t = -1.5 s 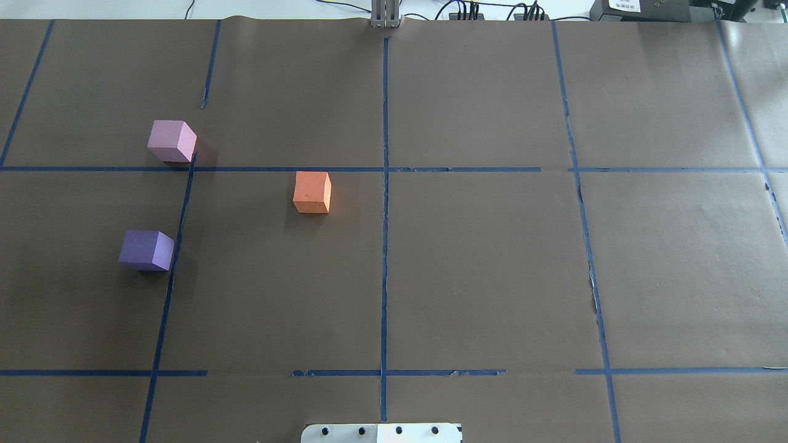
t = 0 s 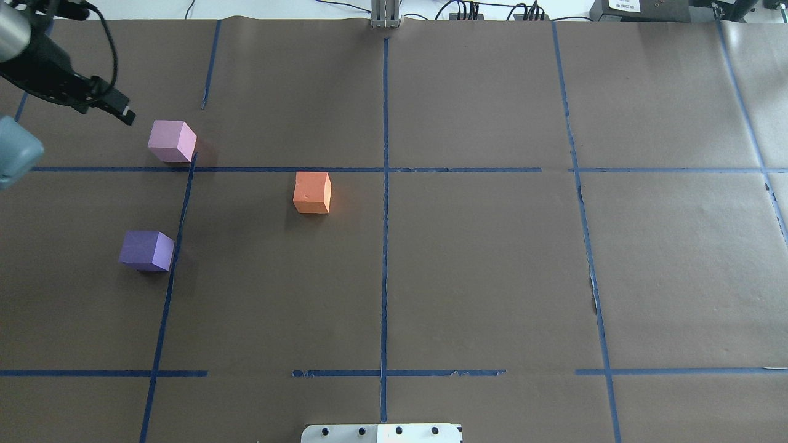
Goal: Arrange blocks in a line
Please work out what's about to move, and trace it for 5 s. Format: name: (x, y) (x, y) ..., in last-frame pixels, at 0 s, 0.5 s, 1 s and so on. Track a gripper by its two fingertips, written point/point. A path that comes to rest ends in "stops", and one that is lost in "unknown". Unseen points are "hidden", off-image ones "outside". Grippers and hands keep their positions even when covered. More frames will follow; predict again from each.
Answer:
orange block: (313, 192) (313, 192) (313, 192) (313, 192) (313, 192) (293, 189) (217, 176) (165, 180) (157, 187) (158, 194) (159, 196)
robot's left gripper: (89, 111)/(131, 122) (215, 150)/(258, 157) (269, 166)/(312, 169) (288, 179)/(331, 179) (290, 195)/(332, 195) (297, 198)/(324, 199) (210, 177)/(236, 179) (146, 183)/(172, 186) (149, 193)/(174, 196) (138, 191)/(180, 195) (106, 153)/(152, 158)

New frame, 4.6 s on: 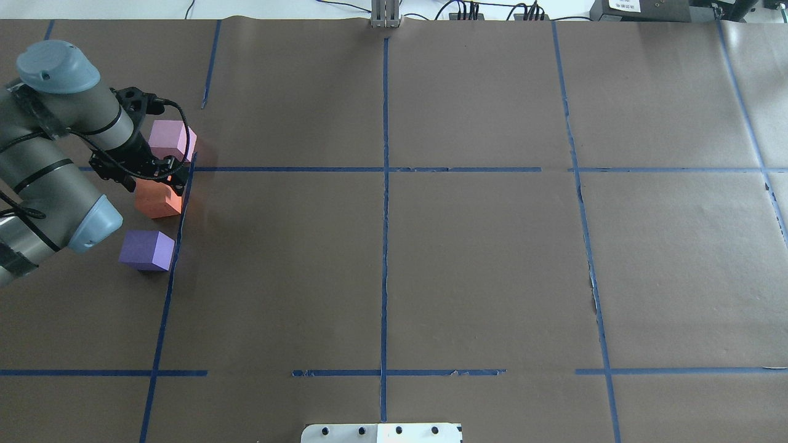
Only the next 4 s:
robot's left gripper: (135, 188)/(179, 192) (80, 135)/(128, 142) outside outside stops

